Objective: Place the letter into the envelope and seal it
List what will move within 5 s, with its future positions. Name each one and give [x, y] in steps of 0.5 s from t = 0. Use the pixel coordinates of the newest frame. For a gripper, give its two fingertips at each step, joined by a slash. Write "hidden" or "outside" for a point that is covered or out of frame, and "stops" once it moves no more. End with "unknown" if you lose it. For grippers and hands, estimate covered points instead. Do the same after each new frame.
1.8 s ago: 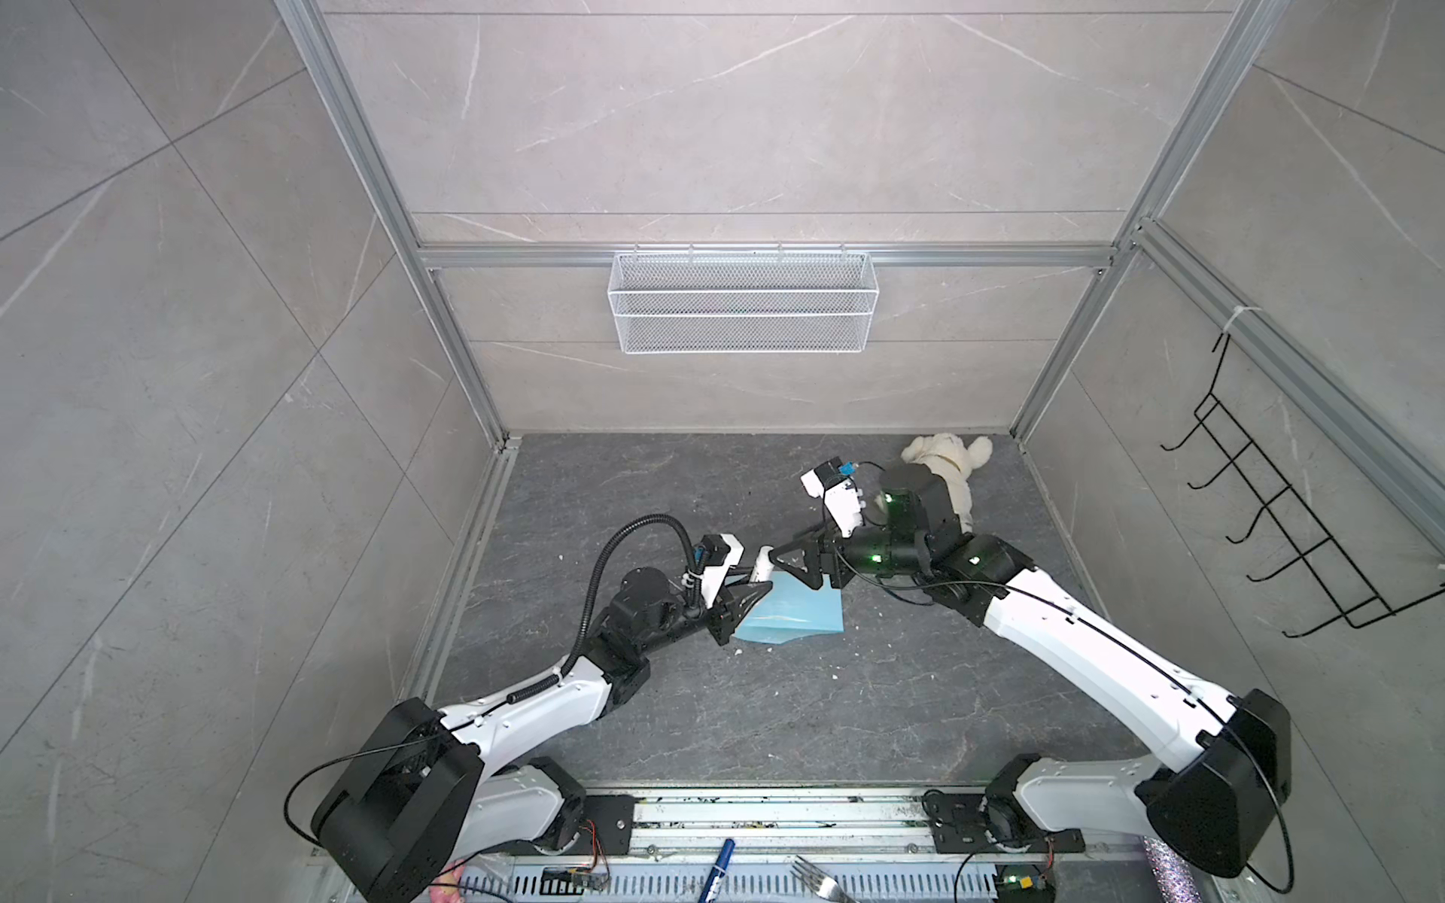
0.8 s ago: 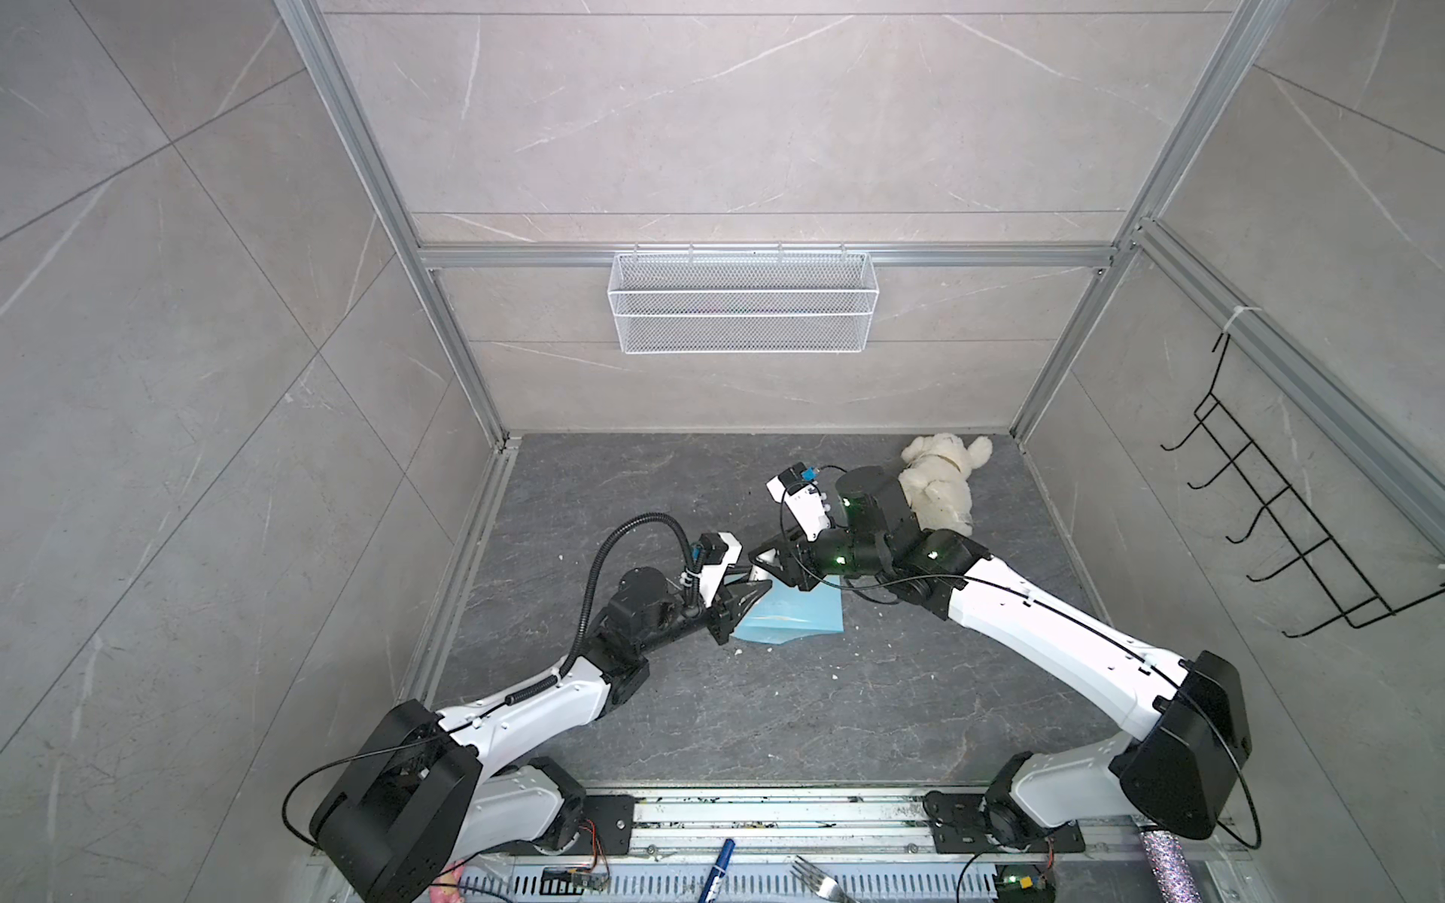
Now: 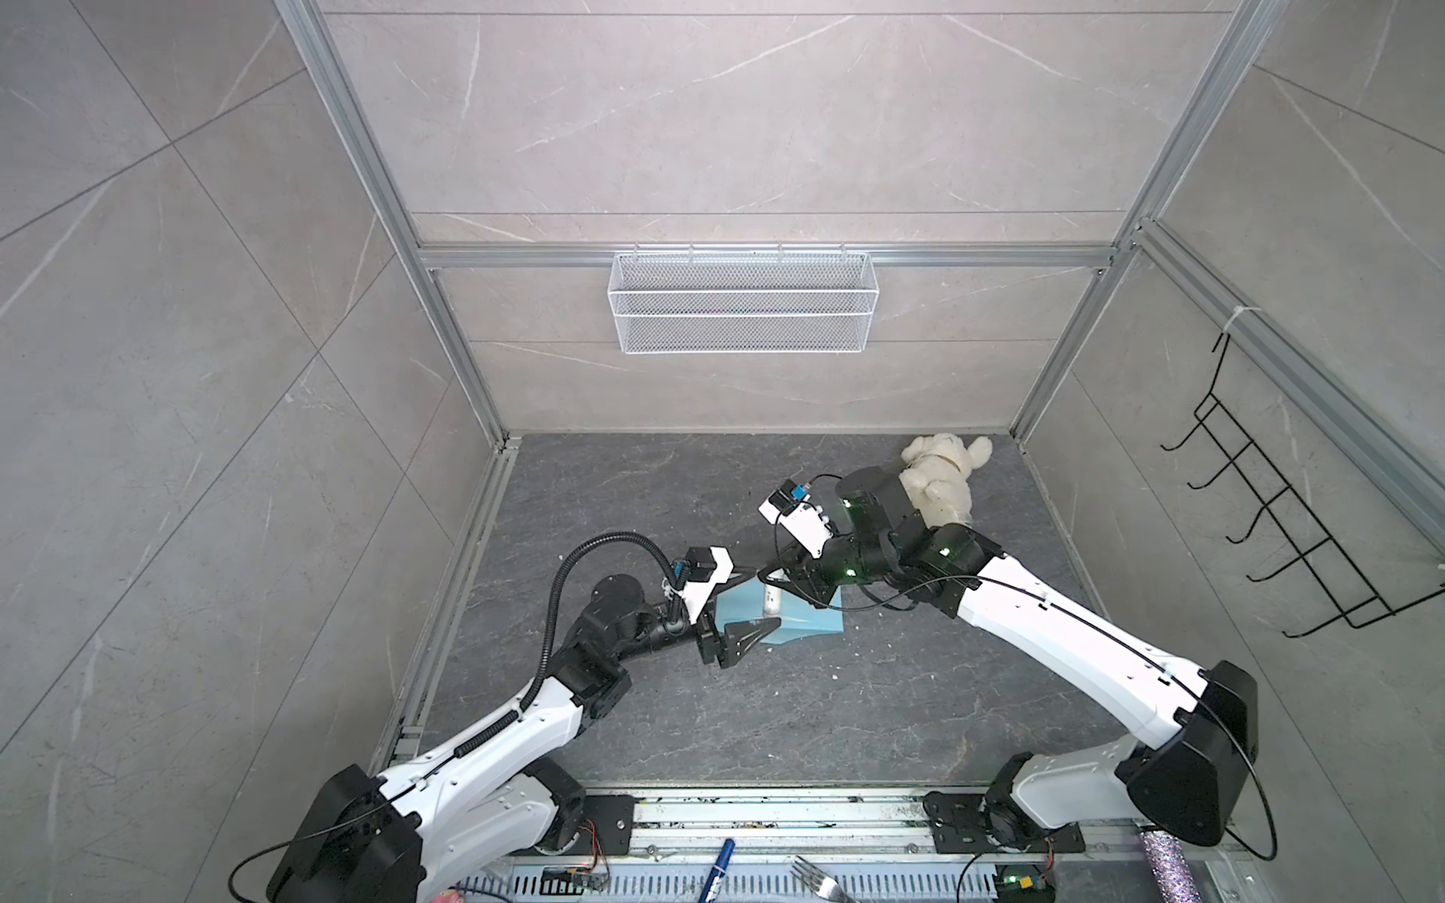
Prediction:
white glue stick: [772, 598] [771, 612] [770, 624] [770, 627] [761, 602] [741, 556] [734, 545] [734, 543] [734, 542] [734, 542] [746, 540]
left gripper: [754, 578]/[781, 621] [758, 594]/[781, 633] [765, 609]/[782, 641] [779, 613]/[784, 629] [766, 595]/[777, 604] [739, 557]/[756, 559] [730, 543]/[748, 546] [729, 542]/[747, 544] [729, 541]/[747, 543] [729, 540]/[747, 542] [746, 538]/[760, 545]
right gripper: [761, 569]/[763, 582] [760, 584]/[764, 596] [758, 597]/[765, 608] [753, 596]/[763, 609] [768, 587]/[767, 597] [791, 583]/[770, 589] [761, 575]/[741, 584] [753, 561]/[735, 576] [751, 553]/[735, 571] [750, 549]/[738, 567] [762, 550]/[753, 568]

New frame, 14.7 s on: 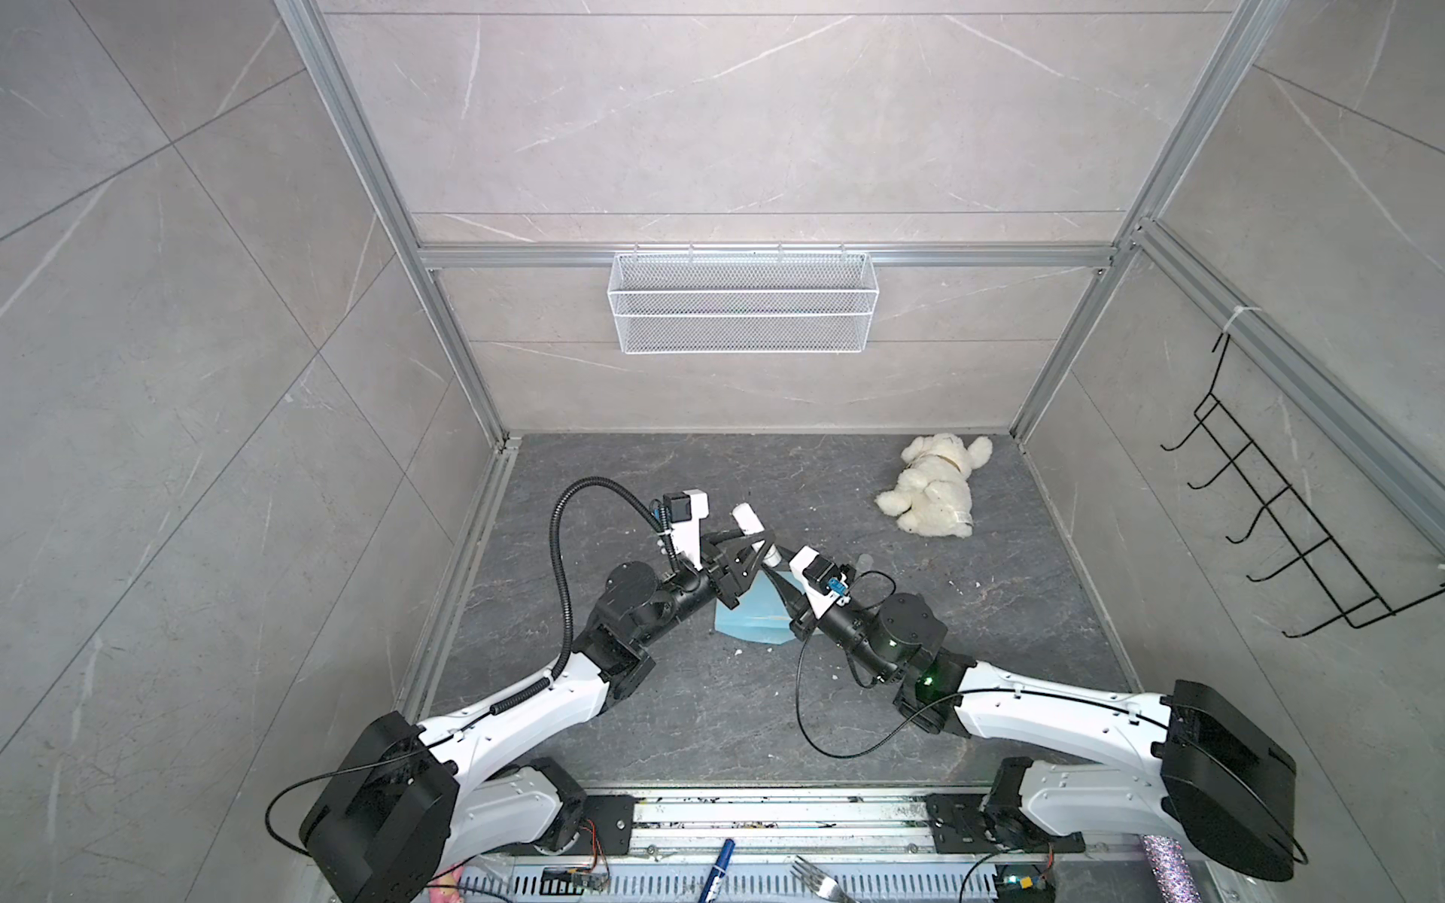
right gripper: [777, 544]/[761, 564] [777, 544]/[762, 562] [777, 544]/[763, 560] [780, 525]/[781, 544] [797, 520]/[785, 549] [789, 538]/[769, 568] [773, 550]/[757, 571] stops

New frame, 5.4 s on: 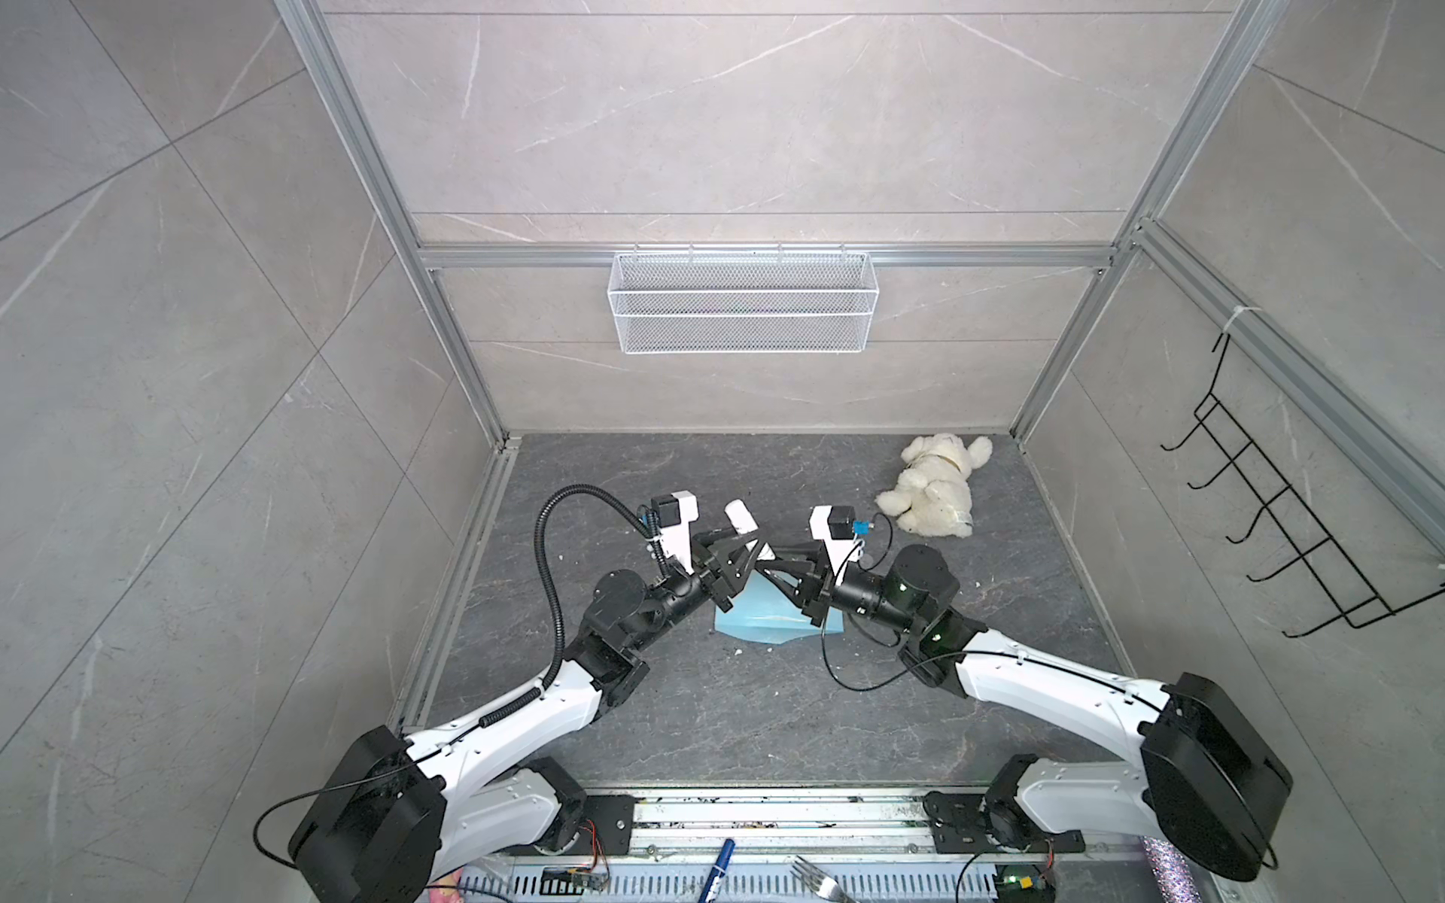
white glue stick: [750, 531] [747, 528] [752, 537] [752, 537] [751, 536] [749, 533] [746, 529] [738, 538] [726, 551] [717, 554] [712, 555]
left gripper: [752, 531]/[765, 540] [752, 528]/[765, 537] [756, 535]/[768, 544] [755, 535]/[768, 544] [754, 534]/[767, 543] [752, 531]/[765, 541] [750, 527]/[764, 538] [740, 535]/[755, 543] [726, 549]/[742, 551] [717, 552]/[734, 554] [712, 553]/[730, 554]
right gripper: [770, 546]/[756, 564] [770, 544]/[759, 560] [780, 523]/[768, 551] [774, 535]/[760, 561] [770, 544]/[754, 568] [770, 544]/[755, 566] [770, 544]/[756, 563] [777, 533]/[772, 549] [788, 519]/[795, 533] [795, 555]/[800, 573] [796, 573]/[800, 593]

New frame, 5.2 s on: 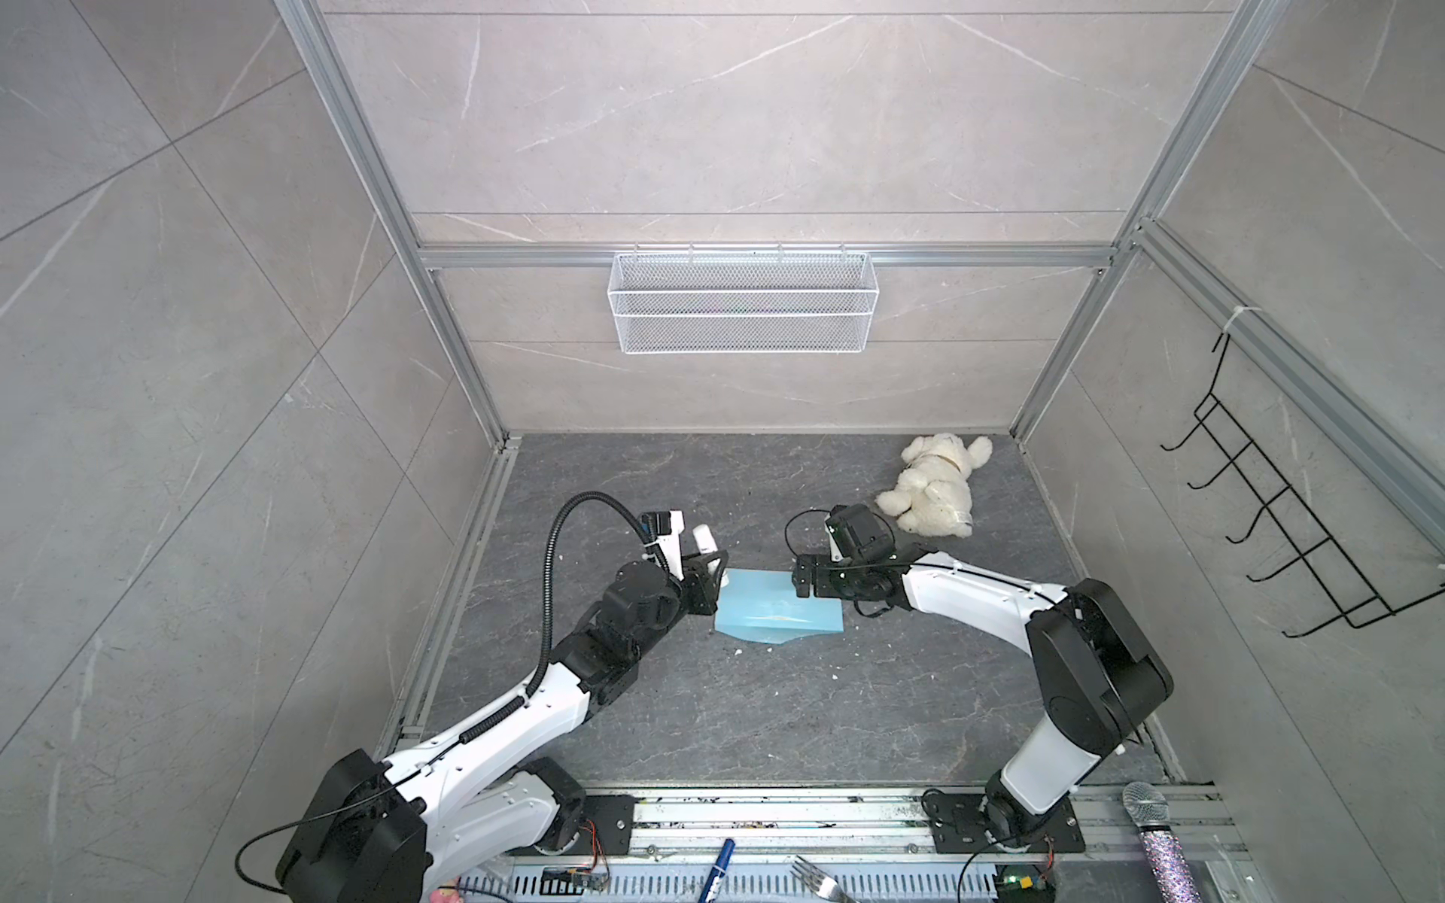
left gripper: [711, 553]/[729, 553] [710, 553]/[728, 553] [710, 553]/[728, 553] [709, 552]/[727, 552] [711, 546]/[728, 548] [713, 541]/[729, 544] [718, 533]/[734, 540] stops
right gripper: [795, 576]/[799, 596] [790, 576]/[795, 594] [785, 576]/[791, 593] [781, 575]/[789, 592] [783, 571]/[797, 597] [785, 567]/[804, 602] [756, 585]/[783, 630] [736, 573]/[761, 616] [727, 558]/[750, 600] [727, 550]/[740, 576] [736, 537]/[727, 555]

